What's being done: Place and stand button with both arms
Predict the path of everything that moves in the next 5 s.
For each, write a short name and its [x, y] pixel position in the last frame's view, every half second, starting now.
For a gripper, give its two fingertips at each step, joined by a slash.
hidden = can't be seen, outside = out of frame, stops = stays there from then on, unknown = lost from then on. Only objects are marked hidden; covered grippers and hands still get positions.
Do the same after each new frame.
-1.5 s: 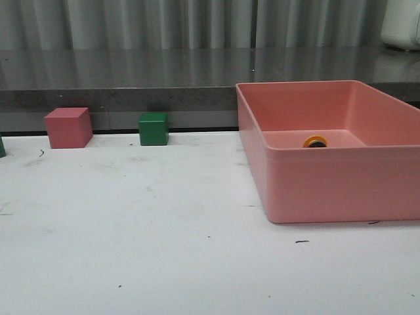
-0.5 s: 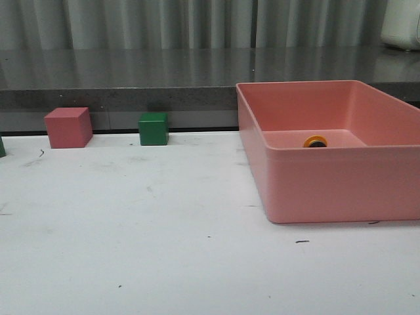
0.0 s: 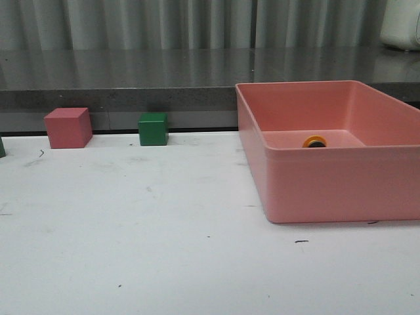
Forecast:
yellow-capped push button: [319, 158] [319, 158] [319, 158] [319, 158] [319, 158] [319, 158] [319, 158] [319, 158] [319, 158] [320, 158] [327, 158]
robot's right gripper: outside outside outside outside outside outside [388, 47]/outside [323, 107]/[365, 107] [308, 141]/[347, 140] [297, 157]/[334, 157] [310, 163]/[336, 163]

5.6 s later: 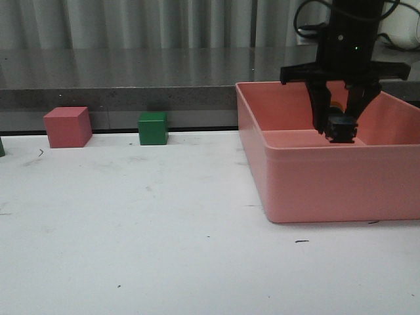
yellow-capped push button: [340, 123] [265, 80] [167, 134] [108, 178] [109, 198] stops
robot's right gripper: [318, 127]/[344, 126] [241, 84]/[268, 84] [124, 133]/[156, 135] [90, 185]/[121, 186] [91, 200]/[125, 202] [72, 152]/[113, 154] [51, 11]/[99, 19] outside outside outside outside

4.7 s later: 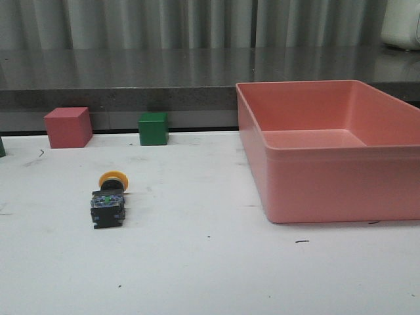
yellow-capped push button: [109, 199] [109, 199] [109, 199] [109, 199] [109, 199] [109, 199] [109, 199] [108, 199] [106, 199] [98, 199] [53, 142]
robot's left gripper: outside outside outside outside [39, 122]/[94, 124] [79, 183]/[131, 183] [83, 199]/[133, 197] [89, 199]/[138, 197] [101, 200]/[127, 199] [96, 200]/[117, 201] [84, 119]/[103, 119]

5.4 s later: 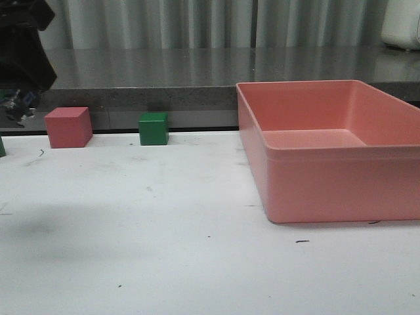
yellow-capped push button: [18, 94] [1, 81] hidden [26, 136] [47, 175] [55, 177] [43, 183] [31, 189] [23, 193] stops
robot's left gripper: [23, 89]/[45, 88] outside outside [29, 128]/[51, 130] [49, 170]/[68, 171] [57, 170]/[76, 171] [46, 176]/[74, 178] [32, 190]/[66, 194] [5, 186]/[49, 189] outside/[42, 156] outside/[29, 74]

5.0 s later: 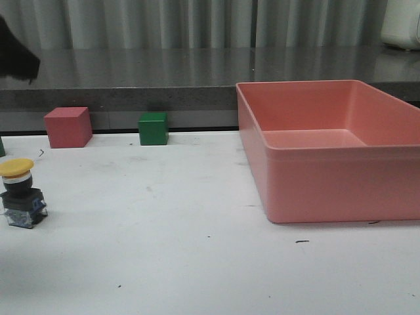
robot's left gripper: outside/[28, 74] outside outside outside outside outside outside outside outside stops

